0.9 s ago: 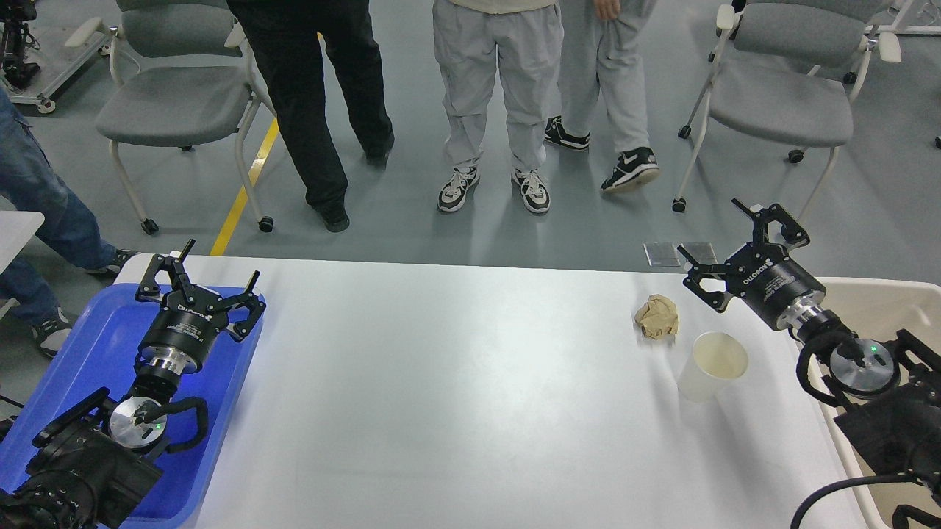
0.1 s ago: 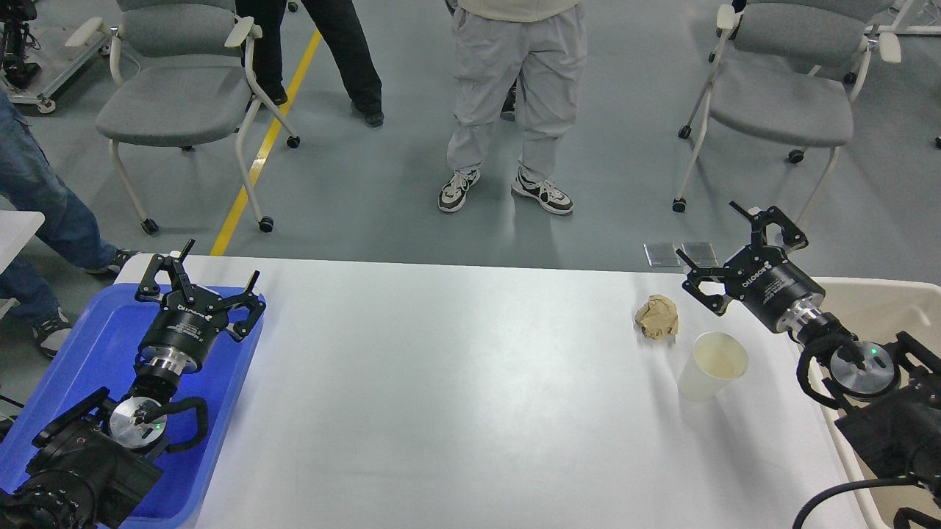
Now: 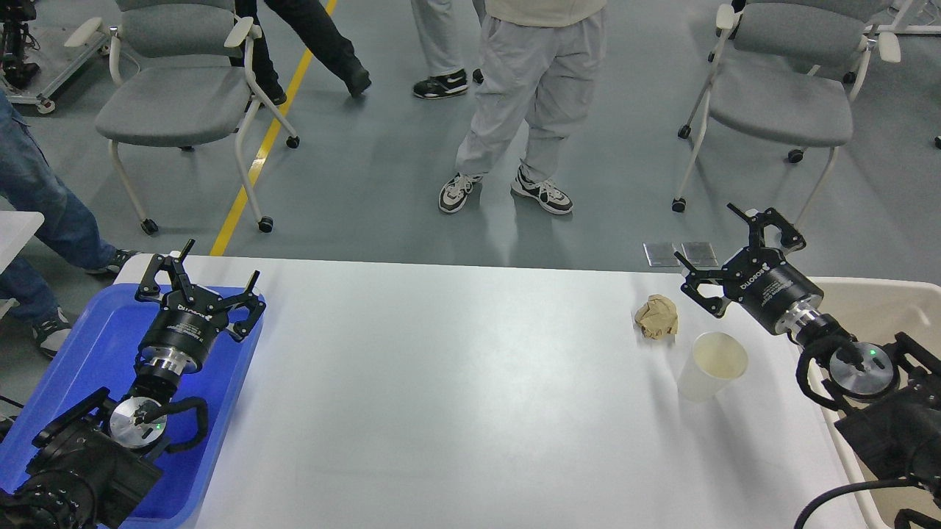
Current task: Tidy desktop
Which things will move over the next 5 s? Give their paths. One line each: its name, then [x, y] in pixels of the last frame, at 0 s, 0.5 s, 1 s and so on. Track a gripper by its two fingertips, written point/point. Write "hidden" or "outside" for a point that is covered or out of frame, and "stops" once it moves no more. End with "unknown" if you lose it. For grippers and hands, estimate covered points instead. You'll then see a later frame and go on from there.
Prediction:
white paper cup: [712, 366] [712, 366] [712, 366] [712, 366] [712, 366] [712, 366] [712, 366] [714, 364] [719, 361] [724, 357] [780, 277]
robot's right gripper: [729, 205]/[680, 247] [748, 186]/[699, 231] [788, 127]/[747, 187] [785, 185]/[793, 246] [764, 268]/[808, 304] [744, 326]/[796, 347] [727, 343]/[779, 361] [708, 352]/[758, 368] [724, 362]/[724, 362] [735, 349]/[735, 349] [806, 257]/[806, 257]

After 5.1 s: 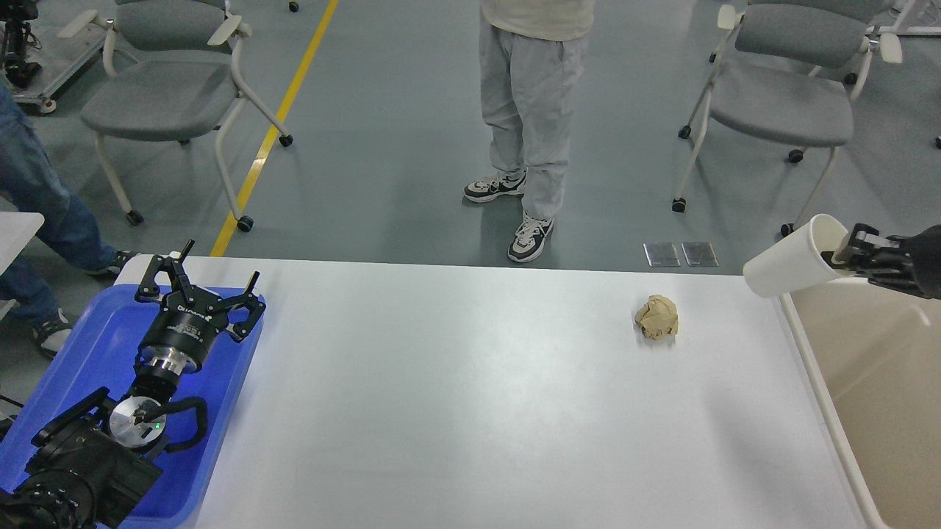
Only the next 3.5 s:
white paper cup: [795, 257] [936, 161] hidden [922, 347] hidden hidden hidden hidden
robot's right gripper: [833, 233]/[833, 233] outside outside outside outside/[936, 438] outside outside/[913, 334] [840, 148]/[781, 195]

